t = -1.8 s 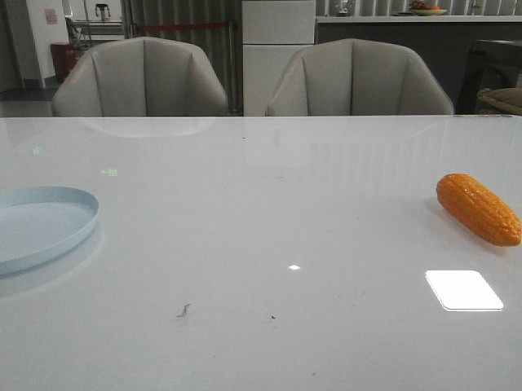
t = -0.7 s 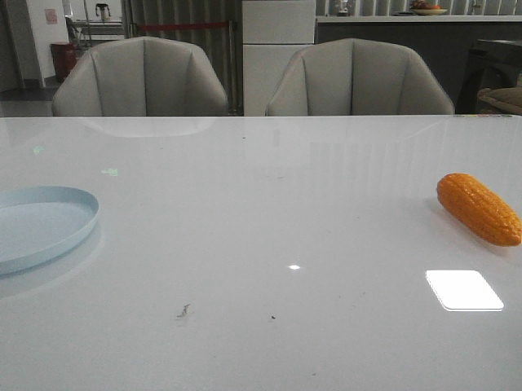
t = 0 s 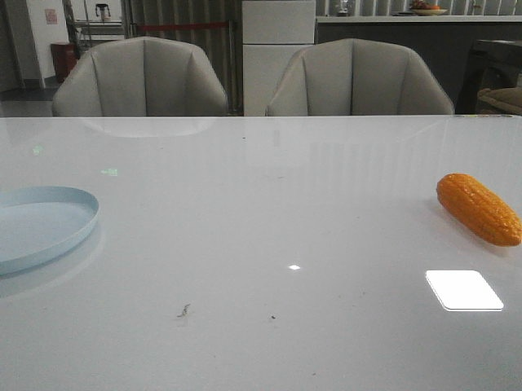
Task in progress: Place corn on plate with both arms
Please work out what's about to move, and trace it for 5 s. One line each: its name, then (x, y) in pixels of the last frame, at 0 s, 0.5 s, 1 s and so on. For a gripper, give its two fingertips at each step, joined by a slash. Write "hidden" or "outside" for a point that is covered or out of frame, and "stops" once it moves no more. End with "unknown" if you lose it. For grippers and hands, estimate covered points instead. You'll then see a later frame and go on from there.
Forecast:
light blue plate: (18, 231) (18, 231) (18, 231) (18, 231) (18, 231) (18, 231) (40, 223) (62, 215) (160, 226) (251, 241) (267, 247)
robot's left gripper: outside outside outside outside outside outside outside outside (86, 217)/(95, 214) (203, 233)/(212, 231) (181, 238)/(207, 236)

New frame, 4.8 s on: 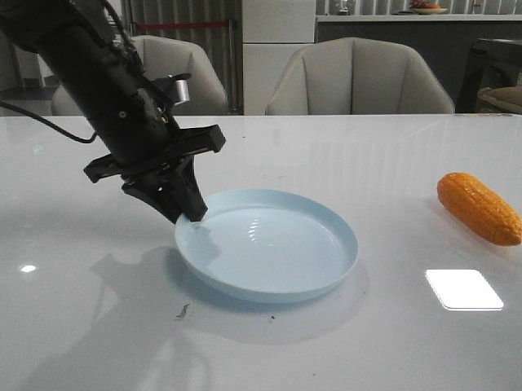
orange corn cob: (479, 209) (479, 209) (479, 209) (479, 209) (479, 209) (479, 209) (479, 209) (479, 209) (479, 210) (479, 210) (409, 217)
robot's left gripper: (198, 234)/(208, 233) (165, 239)/(199, 238) (128, 51)/(161, 48) outside outside outside outside outside outside outside outside
robot's right gripper: outside outside outside outside outside outside (460, 159)/(507, 159) (456, 193)/(498, 188) (437, 210)/(478, 210) (437, 212)/(473, 210) (331, 139)/(363, 140)

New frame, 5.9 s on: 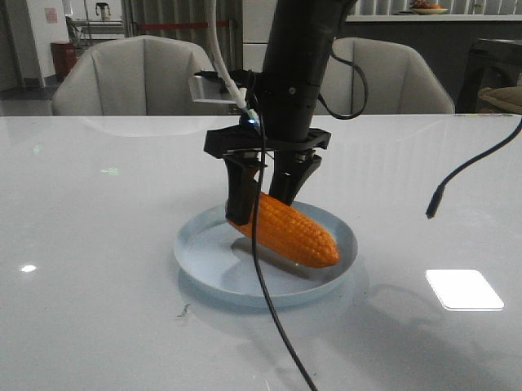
orange corn cob: (282, 230) (279, 233) (276, 236) stops
robot's right gripper: (234, 233)/(267, 226) (228, 235)/(269, 227) (203, 87)/(248, 87) outside outside outside outside outside outside outside outside

